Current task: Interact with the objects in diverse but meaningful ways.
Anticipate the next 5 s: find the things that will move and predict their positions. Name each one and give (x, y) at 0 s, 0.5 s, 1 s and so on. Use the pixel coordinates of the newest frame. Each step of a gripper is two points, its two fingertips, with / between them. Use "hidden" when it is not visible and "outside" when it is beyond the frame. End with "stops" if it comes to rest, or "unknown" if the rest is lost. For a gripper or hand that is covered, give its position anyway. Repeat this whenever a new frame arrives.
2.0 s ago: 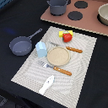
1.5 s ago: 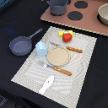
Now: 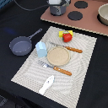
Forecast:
red toy pepper: (67, 38) (67, 38) (67, 38) (67, 38) (67, 38) (67, 38) (67, 38) (67, 38) (67, 38) (69, 38) (71, 37)
gripper: (60, 11)/(67, 4) (63, 19)/(71, 11) (65, 27)/(70, 18) (66, 31)/(65, 21) (66, 34)/(65, 24) (66, 38)/(65, 28) (67, 40)/(66, 31) (68, 42)/(66, 33) (67, 43)/(66, 33) (67, 41)/(66, 35) (70, 40)/(69, 34)

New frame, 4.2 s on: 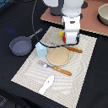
red toy pepper: (67, 38) (70, 37) (74, 37) (73, 39) hidden hidden hidden (63, 56) stops
gripper: (67, 43)/(66, 33) (67, 41)/(66, 35) (73, 38)/(72, 32) (69, 45)/(70, 38) (61, 56)/(62, 48) (62, 58)/(64, 48) (66, 52)/(67, 39) (55, 50)/(57, 37) (47, 49)/(50, 36) (43, 49)/(46, 36) (39, 49)/(42, 37)

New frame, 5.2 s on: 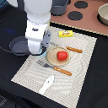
light blue milk carton: (41, 49) (41, 49) (41, 49) (41, 49) (41, 48) (36, 48) (27, 59) (25, 69) (26, 71) stops
gripper: (38, 49)/(41, 37) (39, 49)/(43, 38) (39, 51)/(42, 39) (40, 49)/(41, 41) (40, 48)/(41, 40) (35, 47)/(37, 39) (22, 59)/(27, 50) (18, 70)/(24, 60) (20, 74)/(28, 61) (18, 72)/(29, 56) (17, 61)/(27, 47)

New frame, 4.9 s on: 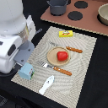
gray frying pan: (22, 45) (22, 45) (22, 45) (22, 45) (22, 45) (22, 45) (22, 45) (22, 45) (28, 44) (39, 33) (49, 20)
gripper: (18, 63)/(27, 48) (16, 54)/(25, 40) (19, 52)/(23, 38) (22, 50)/(22, 38) (24, 53)/(24, 41) (25, 55)/(24, 43) (25, 56)/(25, 45) (25, 55)/(25, 49) (26, 53)/(26, 52) (36, 41)/(36, 41) (47, 27)/(47, 27)

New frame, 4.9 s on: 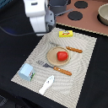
gray frying pan: (47, 22) (55, 14) (61, 12) (67, 11) (72, 10) (75, 10) (76, 9) (76, 8) (78, 5) (83, 1) (85, 2)
gripper: (45, 29)/(45, 29) (54, 22)/(53, 22) (60, 19)/(60, 19) (66, 18)/(66, 18) (70, 17)/(70, 17) (73, 16)/(73, 16) (76, 15)/(75, 15) (77, 15)/(77, 15) (80, 10)/(80, 9) (90, 2)/(90, 2) (91, 6)/(91, 5)

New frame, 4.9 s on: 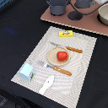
gray frying pan: (85, 2) (85, 6) (83, 8) (80, 11) (79, 13) stops
gripper: (92, 4)/(92, 4) (89, 11)/(88, 11) (87, 12)/(86, 12) (84, 16)/(84, 16) (87, 14)/(85, 12) (99, 2)/outside (101, 6)/outside (95, 20)/(86, 11) (87, 27)/(80, 18) (80, 30)/(74, 20) (75, 32)/(69, 22)

